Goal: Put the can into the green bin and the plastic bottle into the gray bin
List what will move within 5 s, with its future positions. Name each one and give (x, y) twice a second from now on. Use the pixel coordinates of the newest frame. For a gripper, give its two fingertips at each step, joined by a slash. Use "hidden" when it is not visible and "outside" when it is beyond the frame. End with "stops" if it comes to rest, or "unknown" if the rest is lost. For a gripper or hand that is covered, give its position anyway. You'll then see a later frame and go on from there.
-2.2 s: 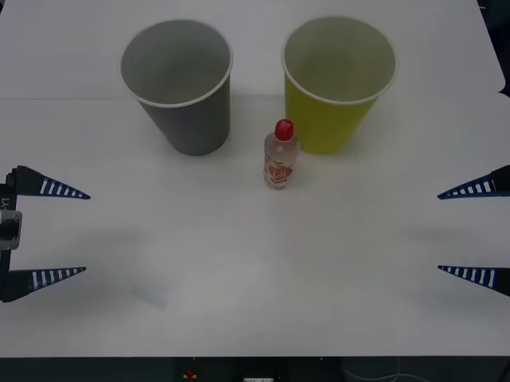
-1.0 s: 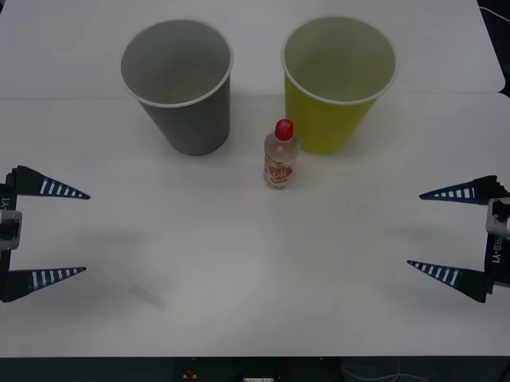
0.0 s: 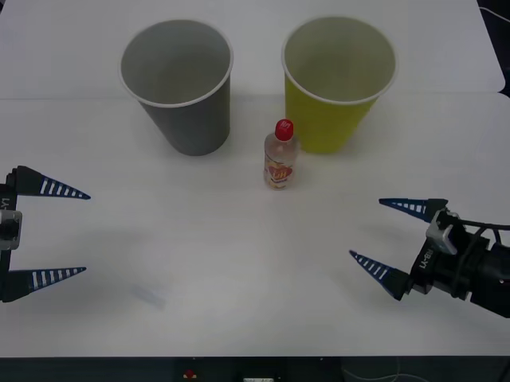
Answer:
plastic bottle with red cap: (280, 157) (280, 157) (280, 157) (280, 157) (280, 157) (280, 157) (281, 157) (282, 159) (283, 161) (287, 164) (297, 167)
robot's right gripper: (351, 254)/(378, 207) (325, 234)/(355, 194) (309, 218)/(340, 184) (291, 202)/(324, 172) (278, 190)/(311, 162) (264, 179)/(297, 153) (252, 174)/(286, 148) (261, 166)/(276, 155) (264, 163)/(271, 156) (269, 171)/(276, 164) (280, 183)/(286, 175)

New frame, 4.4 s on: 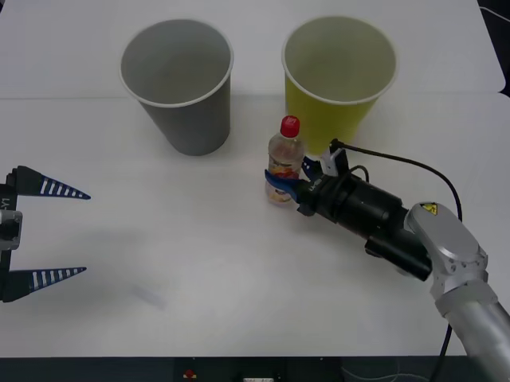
plastic bottle with red cap: (284, 163) (295, 166) (304, 167) (311, 155) (315, 131) (290, 93) (255, 50) (211, 24) (176, 28) (180, 50) (198, 78)
robot's right gripper: (269, 170)/(275, 163) (277, 181)/(283, 173) (286, 182)/(292, 175) (291, 174)/(298, 168) (301, 156)/(308, 148) (283, 119)/(289, 111) (244, 64)/(253, 57) (197, 29)/(208, 23) (154, 28)/(166, 22) (144, 38)/(166, 26) (128, 42)/(177, 15)

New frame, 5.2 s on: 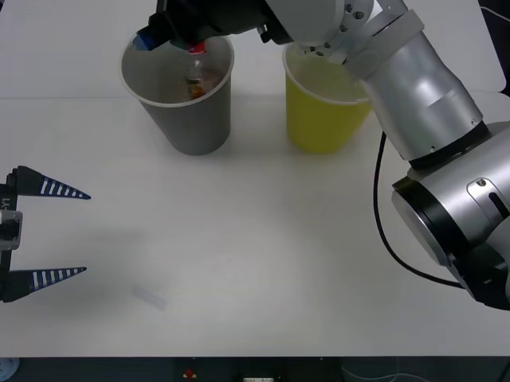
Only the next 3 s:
plastic bottle with red cap: (201, 86) (190, 89) (181, 91) stops
robot's right gripper: (134, 42)/(182, 14) (170, 48)/(211, 14) (229, 104)/(259, 56) (287, 165)/(308, 107) (346, 221)/(355, 156) (393, 251)/(395, 183) (436, 260)/(428, 192)

